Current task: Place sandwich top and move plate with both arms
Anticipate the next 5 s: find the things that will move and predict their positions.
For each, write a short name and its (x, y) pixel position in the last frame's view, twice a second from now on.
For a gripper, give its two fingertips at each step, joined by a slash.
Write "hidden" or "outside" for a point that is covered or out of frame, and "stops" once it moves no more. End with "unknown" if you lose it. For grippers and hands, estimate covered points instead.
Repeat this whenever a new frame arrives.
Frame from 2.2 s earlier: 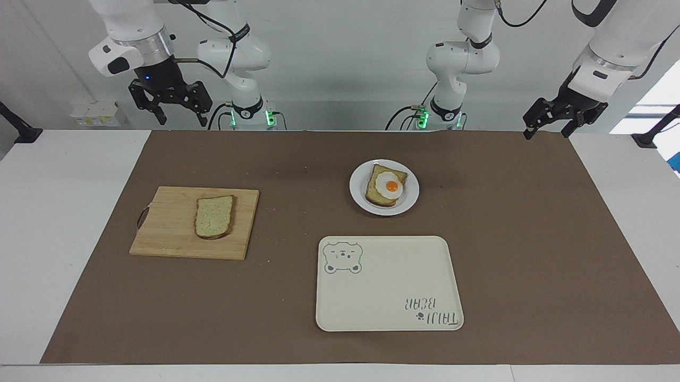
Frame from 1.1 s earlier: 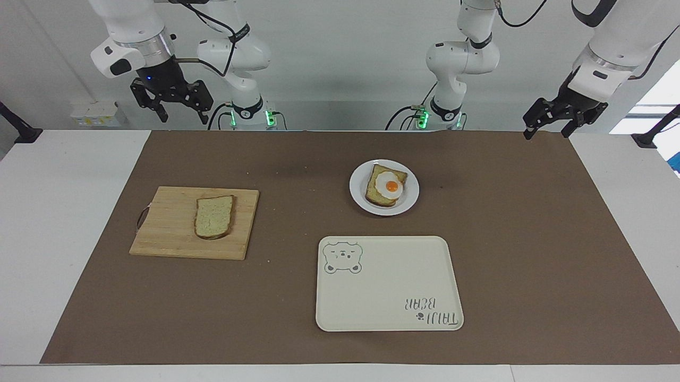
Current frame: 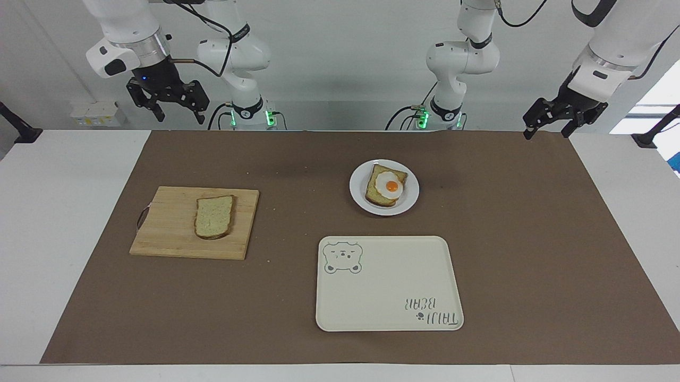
robot's right gripper: (163, 119)/(200, 121) (163, 119)/(200, 121) (163, 119)/(200, 121) (163, 119)/(200, 121) (163, 119)/(200, 121) (163, 119)/(200, 121) (163, 119)/(200, 121) (161, 118)/(198, 120) (151, 121)/(190, 123) (144, 136)/(180, 139) (152, 177)/(186, 178)

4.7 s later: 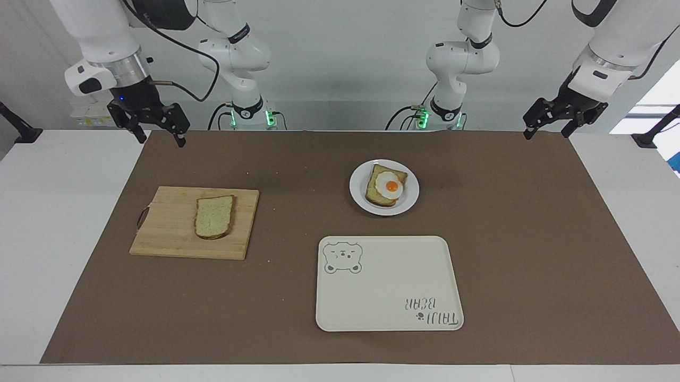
plain bread slice: (215, 216) (215, 216) (215, 216) (215, 216) (215, 216) (215, 216) (214, 216) (211, 218) (209, 214) (223, 206) (266, 202)
robot's right gripper: (149, 152)/(184, 155) (154, 189)/(187, 190) (164, 206)/(196, 204) (172, 220)/(202, 214) (180, 220)/(209, 214) (189, 220)/(207, 216) (197, 219)/(203, 218) (197, 219)/(200, 219) (193, 217)/(195, 216) (199, 206)/(202, 205) (257, 199)/(260, 199)

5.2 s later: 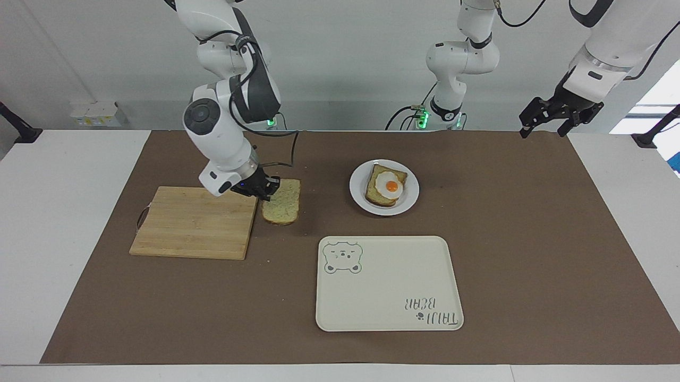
plain bread slice: (282, 202) (330, 192) (354, 187) (381, 187) (386, 188) (383, 188) (383, 188) (383, 187) (384, 184) (391, 190) (398, 213)
white round plate: (384, 188) (384, 188) (384, 188) (384, 188) (384, 188) (384, 188) (384, 188) (384, 187) (386, 185) (392, 191) (399, 213)
toast with fried egg: (386, 186) (386, 186) (386, 186) (386, 186) (386, 186) (386, 186) (386, 186) (386, 185) (387, 182) (394, 188) (401, 210)
robot's left gripper: (523, 135)/(558, 133) (500, 138)/(532, 143) (500, 140)/(528, 151) (492, 144)/(514, 160) (467, 157)/(485, 173) (430, 171)/(447, 185) (414, 183)/(423, 190) (406, 188)/(411, 192) (407, 189)/(408, 190) (414, 188)/(415, 189) (423, 208)/(423, 209)
robot's right gripper: (274, 198)/(277, 197) (314, 189)/(317, 188) (344, 182)/(347, 182) (367, 183)/(369, 183) (370, 187)/(375, 186) (349, 197)/(375, 194) (307, 217)/(338, 214) (275, 215)/(309, 213) (242, 189)/(278, 190) (206, 153)/(243, 157) (172, 125)/(211, 130)

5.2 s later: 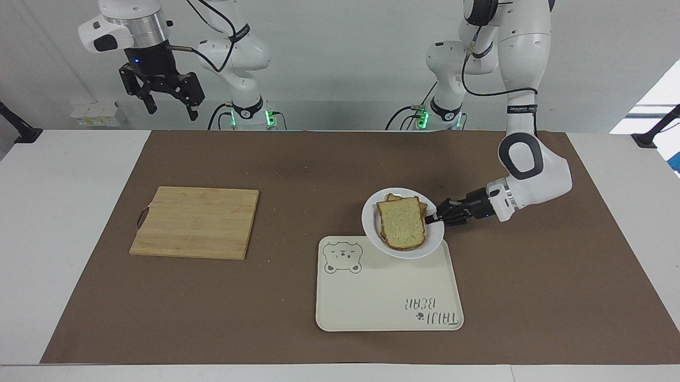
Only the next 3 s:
plain bread slice: (402, 223) (397, 255) (388, 273) stops
white round plate: (403, 223) (398, 255) (390, 273) stops
toast with fried egg: (404, 220) (399, 251) (391, 270) stops
robot's left gripper: (428, 221)/(429, 222) (425, 254)/(426, 254) (415, 266)/(417, 267) (430, 265)/(446, 270) (454, 246)/(481, 250) (498, 198)/(532, 201) (520, 152)/(558, 153)
robot's right gripper: (155, 112)/(194, 118) (149, 120)/(187, 124) (152, 123)/(190, 127) stops

